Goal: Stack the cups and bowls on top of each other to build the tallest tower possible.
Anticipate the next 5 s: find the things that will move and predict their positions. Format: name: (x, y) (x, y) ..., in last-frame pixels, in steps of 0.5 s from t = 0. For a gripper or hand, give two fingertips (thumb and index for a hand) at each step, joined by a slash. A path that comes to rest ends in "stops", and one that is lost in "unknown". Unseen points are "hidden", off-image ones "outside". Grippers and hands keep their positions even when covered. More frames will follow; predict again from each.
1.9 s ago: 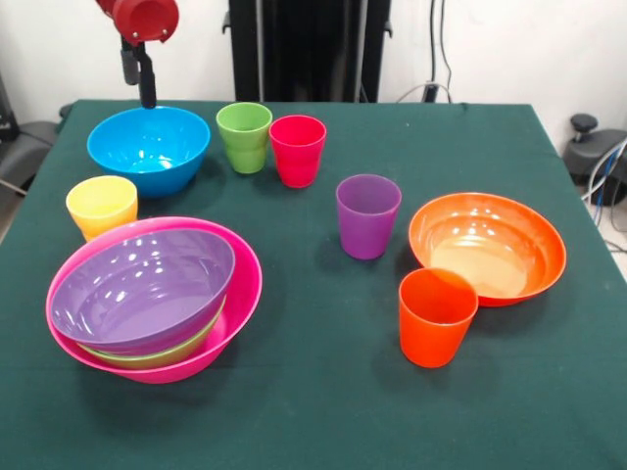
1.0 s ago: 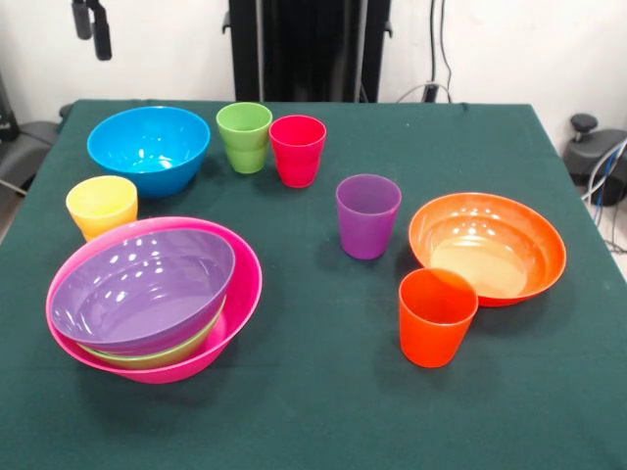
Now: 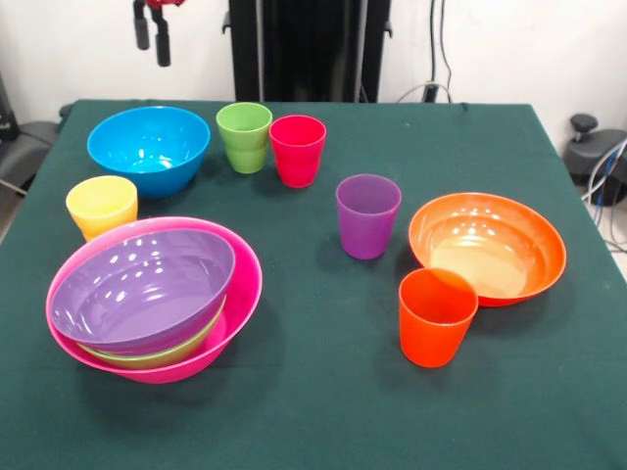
yellow and black emergency stop box: hidden hidden hidden hidden hidden hidden hidden (616, 51) (607, 62) (607, 91) (611, 123)
human hand: outside outside outside outside outside outside outside (618, 29)/(604, 34) (612, 38)/(599, 42) (617, 70)/(604, 71) (615, 105)/(601, 106)
gripper: (162, 72)/(146, 59) (193, 104)/(176, 93) (227, 132)/(209, 121) (234, 136)/(217, 125) (220, 131)/(204, 120) (208, 129)/(192, 118) (196, 137)/(180, 124) (193, 149)/(176, 137) (210, 165)/(193, 152) (224, 171)/(207, 159) (224, 176)/(207, 163)

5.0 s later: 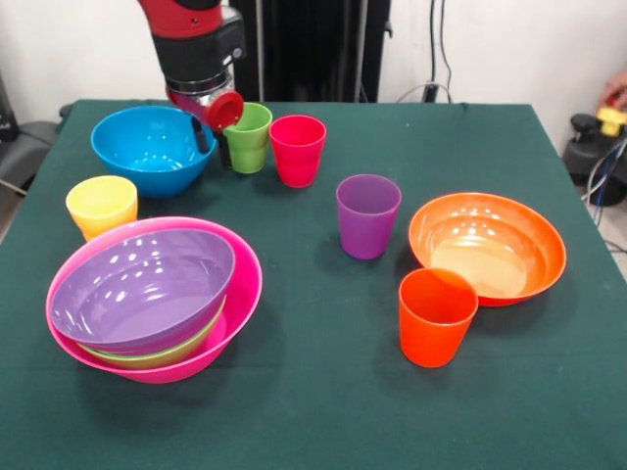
blue bowl: (154, 151) (149, 155) (139, 155) (128, 152) (124, 150) (120, 126) (110, 79) (106, 31) (115, 26) (123, 46) (129, 87)
yellow and black emergency stop box: (611, 123) (624, 143) hidden hidden hidden hidden hidden hidden hidden hidden hidden
human hand: (615, 105)/(601, 106) (624, 130)/(618, 129) (624, 151)/(617, 141) (622, 168)/(615, 156) (624, 135)/(614, 127) (625, 86)/(618, 80) outside outside outside outside outside
gripper: (224, 176)/(207, 163) (216, 178)/(198, 166) (199, 184)/(182, 172) (170, 183)/(168, 181) (164, 185)/(161, 183) (156, 162)/(154, 161) (133, 89)/(133, 89) (128, 33)/(128, 33) (146, 27)/(146, 27) (157, 52)/(157, 52) (166, 94)/(166, 94)

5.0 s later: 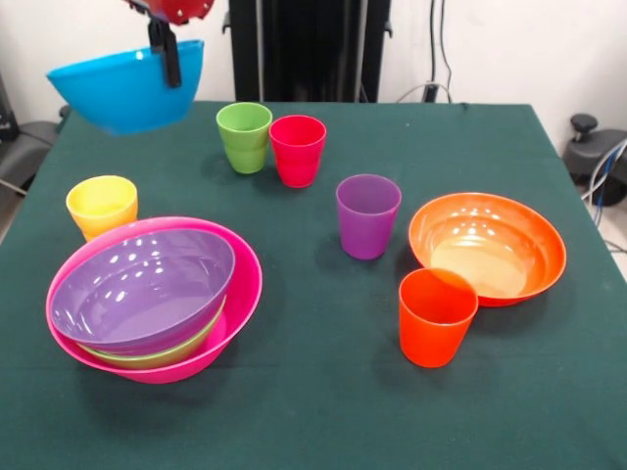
blue bowl: (129, 87) (141, 117) (142, 108) (142, 109) (161, 139) (189, 207) (154, 236) (123, 235) (114, 222) (134, 239) (144, 248)
gripper: (166, 94)/(166, 94) (185, 129)/(185, 129) (183, 112)/(183, 112) (192, 117)/(192, 117) (225, 155)/(225, 155) (253, 226)/(253, 226) (215, 265)/(215, 265) (187, 256)/(187, 256) (171, 243)/(171, 243) (189, 261)/(189, 261) (200, 263)/(200, 263)

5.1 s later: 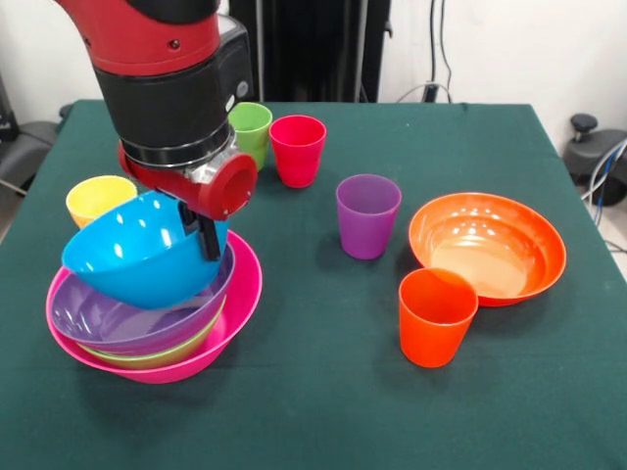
blue bowl: (146, 250) (152, 269) (151, 272) (149, 275) (144, 277) (146, 276) (150, 277) stops
gripper: (201, 268)/(201, 268) (207, 287)/(207, 287) (210, 294)/(210, 294) (201, 306)/(201, 306) (200, 310)/(199, 310) (226, 340)/(194, 322) (236, 350)/(205, 333) (249, 328)/(218, 311) (240, 293)/(207, 277) (229, 271)/(194, 254) (241, 201)/(202, 186)

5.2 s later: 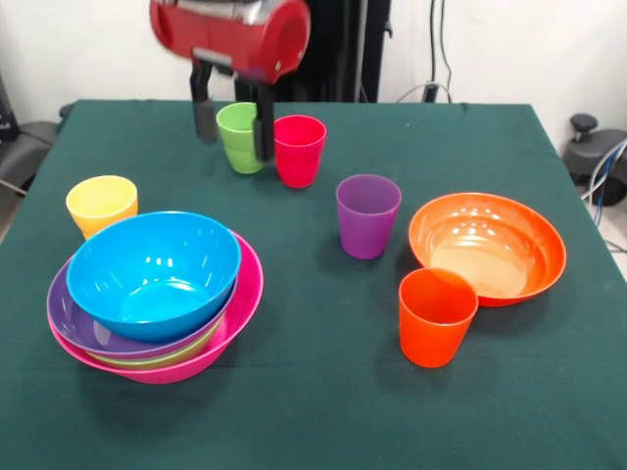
gripper: (257, 160)/(215, 146) (285, 118)/(240, 105) (288, 119)/(247, 106) (289, 133)/(251, 119) (316, 114)/(281, 101) (354, 102)/(318, 90) (346, 122)/(311, 110) (337, 137)/(304, 124) (349, 134)/(316, 122) (417, 146)/(382, 134) (448, 167)/(415, 153)

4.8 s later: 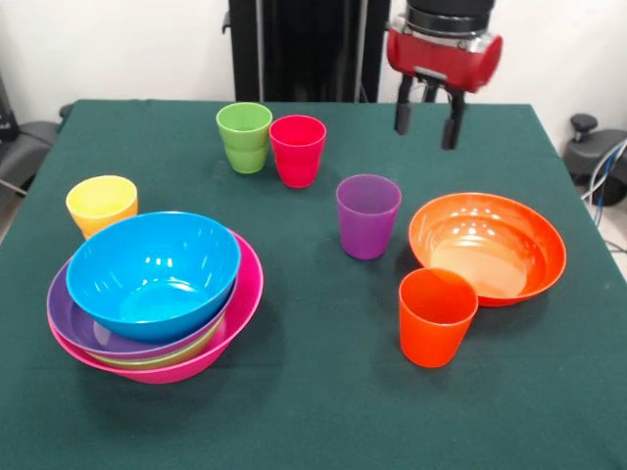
gripper: (446, 157)/(411, 145) (434, 173)/(404, 158) (419, 180)/(394, 163) (424, 185)/(401, 168) (442, 194)/(419, 178) (450, 190)/(427, 174) (453, 189)/(431, 173) (453, 188)/(431, 172) (463, 196)/(440, 179) (459, 213)/(434, 194) (440, 235)/(417, 215)

